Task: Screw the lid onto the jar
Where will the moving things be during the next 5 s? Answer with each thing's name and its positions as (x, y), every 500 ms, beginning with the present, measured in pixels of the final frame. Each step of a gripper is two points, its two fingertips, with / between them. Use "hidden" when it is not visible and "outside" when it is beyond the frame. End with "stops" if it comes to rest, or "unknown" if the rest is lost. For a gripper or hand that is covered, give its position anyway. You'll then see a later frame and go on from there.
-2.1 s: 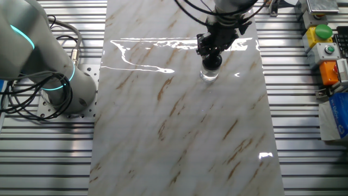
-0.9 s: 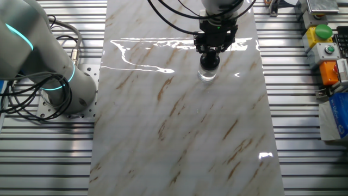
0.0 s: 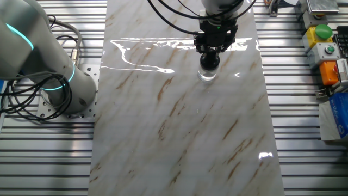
gripper: (205, 55)/(216, 55) (205, 55)/(216, 55) (208, 55)/(215, 55) (208, 54)/(215, 56) (209, 53)/(214, 57) (211, 53)/(214, 58) (212, 53)/(213, 58) (212, 53)/(213, 58) (211, 53)/(213, 59) (209, 51)/(217, 64) (206, 48)/(219, 64)

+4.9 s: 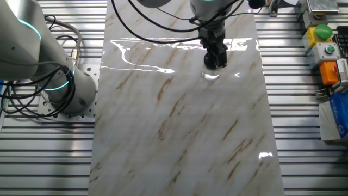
gripper: (206, 48)/(219, 65) (204, 48)/(221, 62) (203, 51)/(220, 58) (206, 53)/(215, 56) (208, 54)/(214, 56) (208, 53)/(214, 57) (209, 53)/(213, 58) (210, 52)/(211, 58) (212, 52)/(211, 58) (212, 52)/(212, 60) (209, 49)/(214, 63)

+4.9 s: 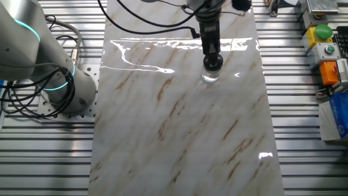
gripper: (210, 49)/(213, 63) (207, 50)/(218, 61) (206, 48)/(221, 56) (216, 44)/(234, 51) (233, 55)/(242, 57) (245, 63)/(245, 63) (245, 63)/(245, 63) (244, 63)/(244, 63) (256, 85)/(256, 85) (255, 99)/(255, 99) (255, 100)/(255, 100)

